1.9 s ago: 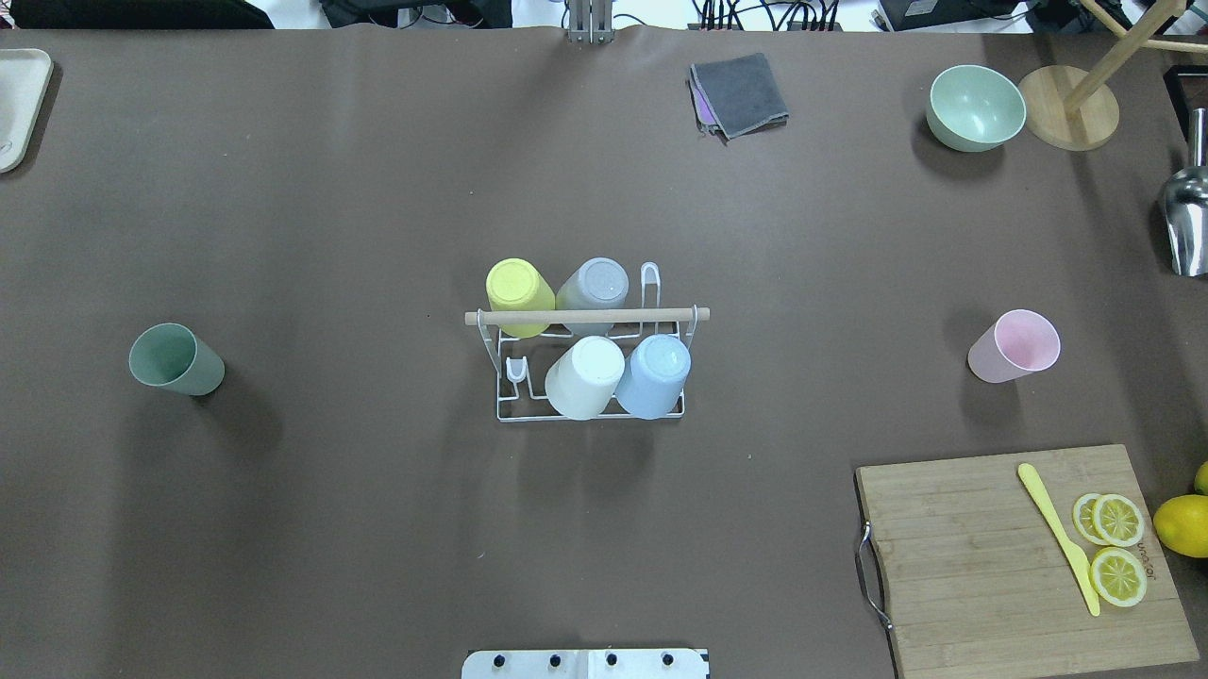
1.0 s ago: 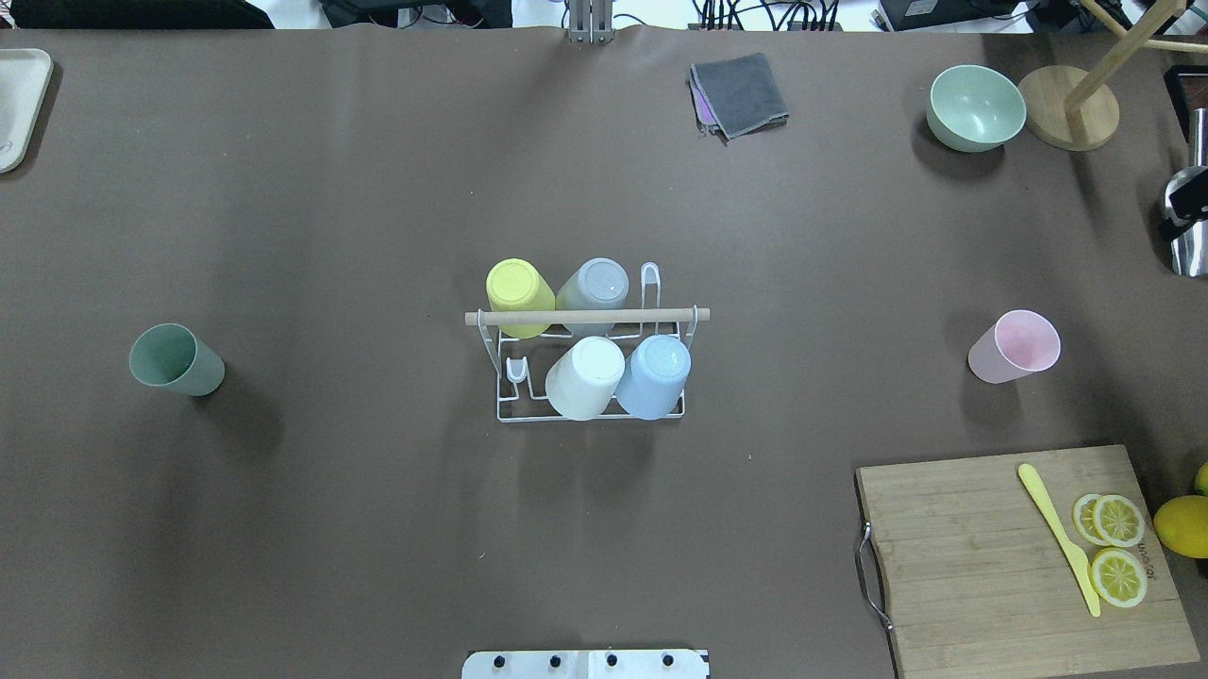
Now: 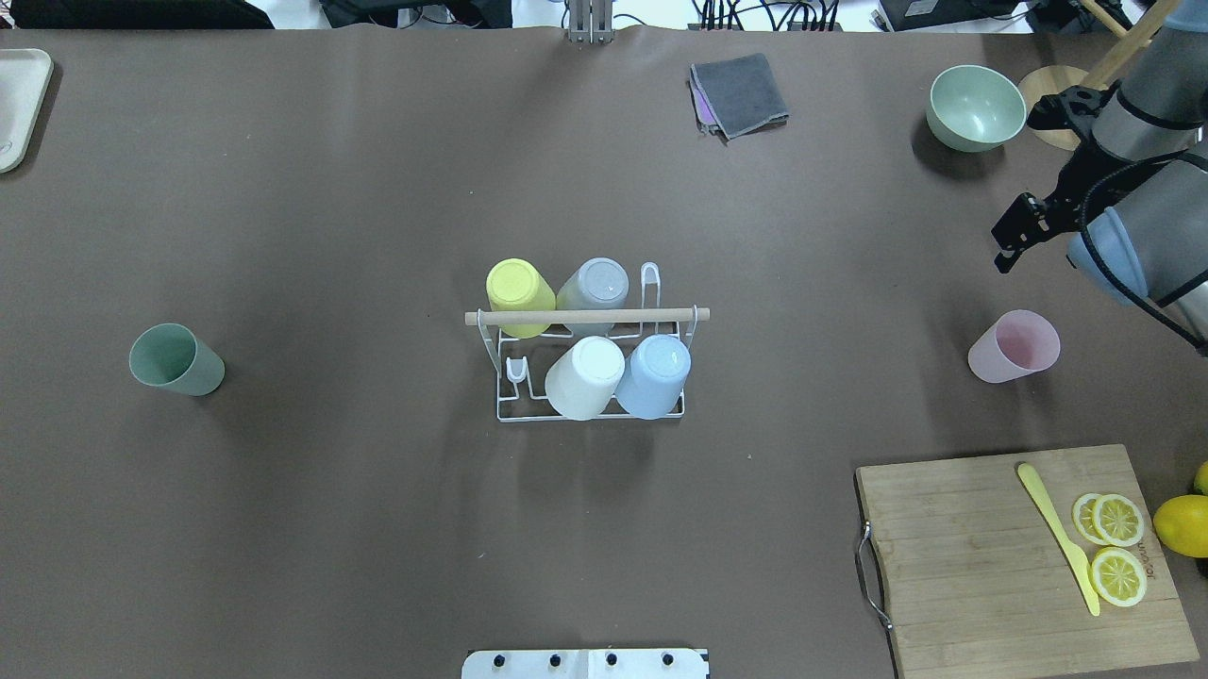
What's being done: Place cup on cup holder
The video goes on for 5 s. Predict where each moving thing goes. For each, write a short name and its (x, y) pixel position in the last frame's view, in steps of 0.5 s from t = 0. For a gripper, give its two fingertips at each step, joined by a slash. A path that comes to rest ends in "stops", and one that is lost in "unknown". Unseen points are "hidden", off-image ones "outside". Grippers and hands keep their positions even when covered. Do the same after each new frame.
robot's left gripper: outside outside outside (9, 144)/(90, 130) (108, 185)/(181, 169) (149, 263)/(220, 249) (154, 300)/(224, 289) (143, 330)/(214, 320) (153, 335)/(225, 324) (164, 352)/(235, 341) (167, 363)/(234, 353)
robot's right gripper: (1002, 268)/(1070, 261) (996, 270)/(1061, 260) (983, 267)/(1050, 261) (970, 294)/(1036, 289) (970, 316)/(1033, 310) (972, 321)/(1035, 314) (975, 326)/(1039, 319) (975, 336)/(1038, 330) (974, 341)/(1036, 335) (967, 345)/(1028, 339) (965, 352)/(1025, 346)

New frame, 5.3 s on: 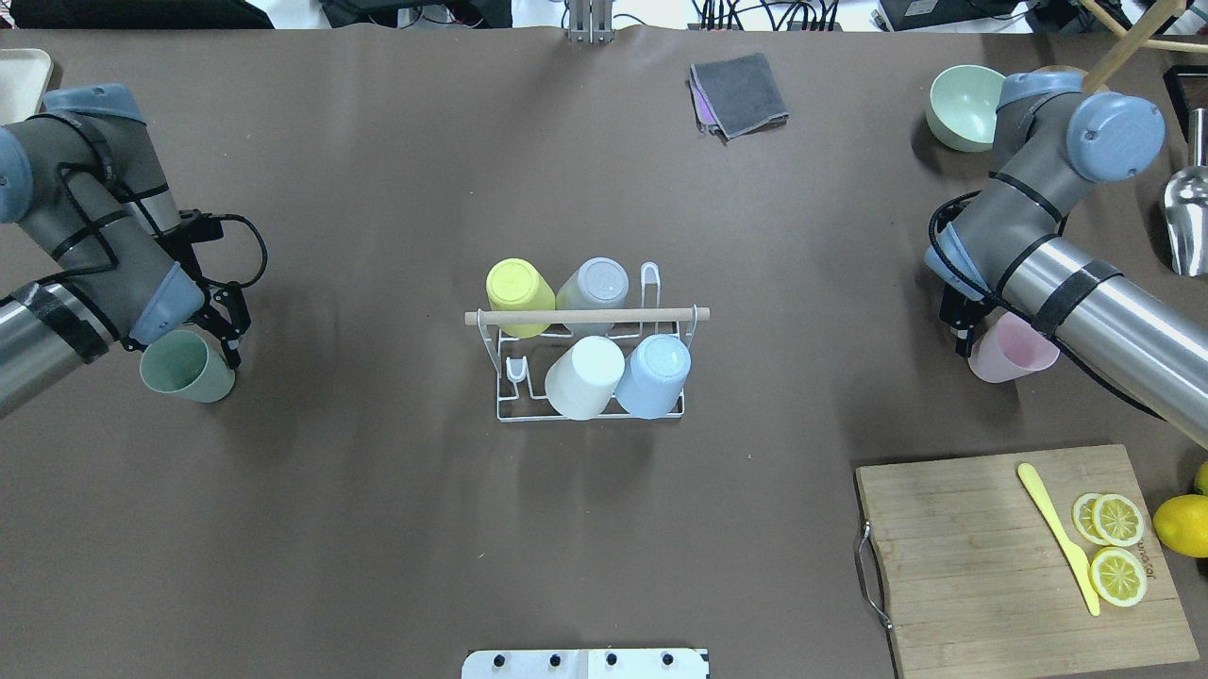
green cup: (187, 368) (183, 375) (159, 350) (125, 271) (89, 179) (53, 87) (66, 6) hidden hidden (407, 136) (447, 220)
pink cup: (1014, 347) (1014, 350) (1015, 348) (993, 322) (964, 290) (934, 257) (904, 231) (869, 205) (848, 163) (832, 117) (802, 106)
robot's left gripper: (174, 372)/(235, 363) (178, 383)/(229, 375) (160, 368)/(212, 359) (96, 294)/(148, 279) (48, 200)/(96, 184) (32, 91)/(79, 76) outside outside outside (388, 110)/(433, 126) (439, 221)/(486, 243)
robot's right gripper: (966, 356)/(1025, 350) (974, 362)/(1024, 357) (976, 363)/(1023, 358) (970, 337)/(1012, 332) (921, 304)/(955, 304) (893, 262)/(922, 268) (869, 232)/(894, 241) (835, 202)/(849, 219) (823, 153)/(820, 170) (817, 101)/(795, 103) (811, 84)/(779, 56)

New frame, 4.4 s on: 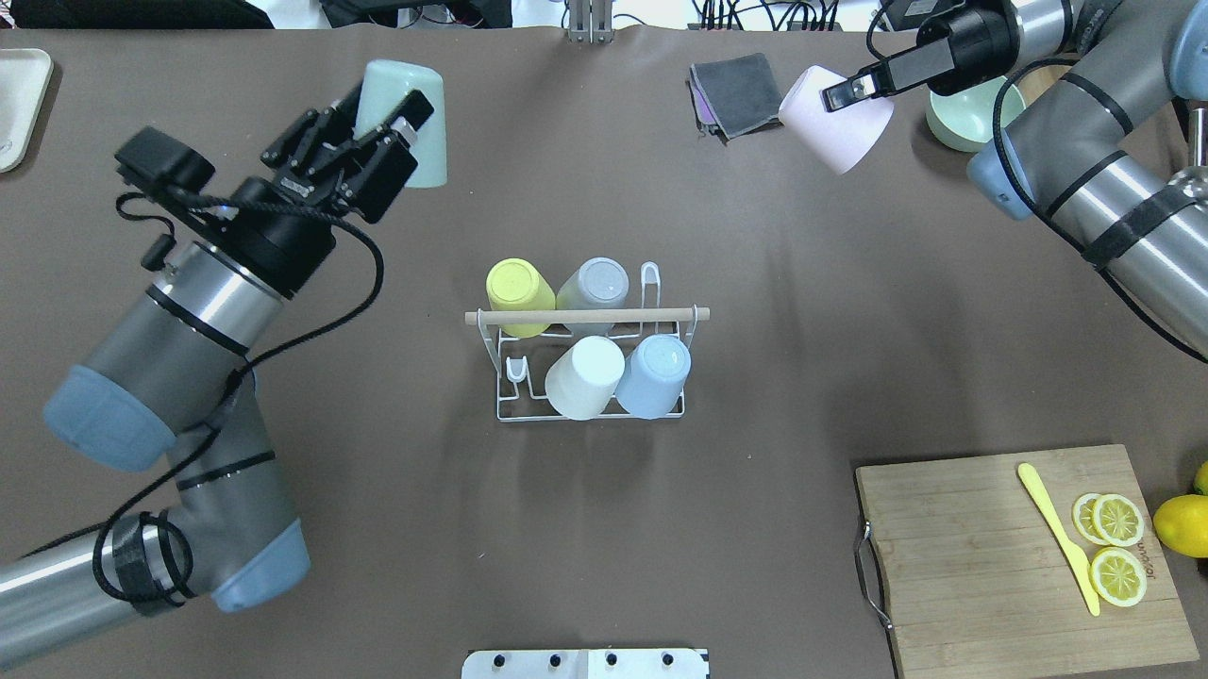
green cup: (402, 124) (442, 209) (481, 288) (491, 281) (489, 278) (501, 281) (506, 288) (508, 300) (508, 306) (510, 312) (512, 317)
pink cup: (836, 119) (806, 107) (775, 99) (737, 129) (707, 150) (680, 193) (666, 219) (659, 232) (656, 239) stops
robot's left gripper: (376, 87)/(420, 102) (435, 211)/(483, 233) (457, 254)/(506, 276) (465, 243)/(515, 262) (466, 248)/(517, 265) (477, 247)/(529, 264) (483, 260)/(534, 277) (485, 268)/(535, 286) (487, 281)/(537, 299) stops
robot's right gripper: (818, 107)/(798, 113) (813, 83)/(783, 58) (775, 116)/(744, 69) (731, 157)/(706, 102) (700, 181)/(677, 123) (676, 226)/(653, 168) (664, 249)/(641, 193) (659, 257)/(636, 201) (657, 269)/(634, 214) stops

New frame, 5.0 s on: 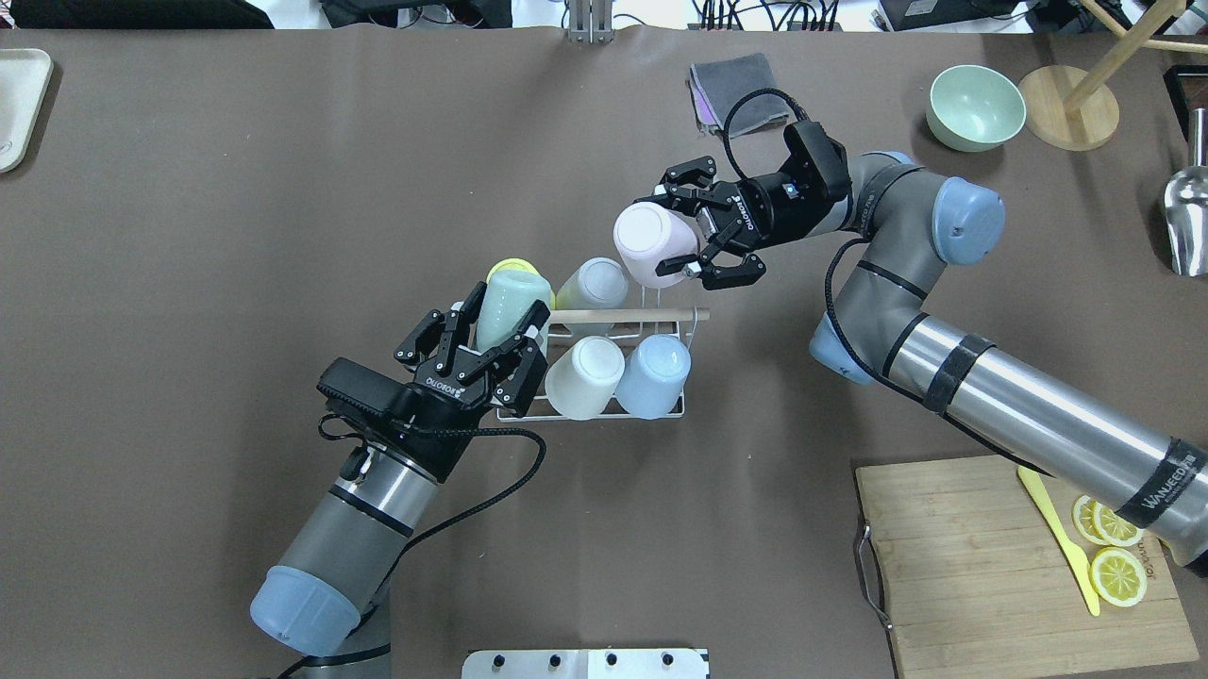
green cup: (511, 317) (516, 342) (520, 366) stops
pink cup: (655, 245) (656, 246) (657, 247) (654, 268) (652, 282) stops
robot's left gripper: (488, 290)/(539, 308) (480, 291)/(542, 313) (449, 246)/(520, 268) (338, 75)/(419, 96) outside outside outside/(24, 51) outside outside outside outside
robot's right gripper: (655, 270)/(632, 216) (655, 271)/(632, 217) (656, 272)/(633, 218) (667, 278)/(636, 205) (678, 249)/(647, 176) (714, 167)/(677, 110) (741, 120)/(721, 121) (755, 170)/(764, 193) (773, 242)/(810, 276) (828, 311)/(884, 338) (926, 312)/(981, 301)

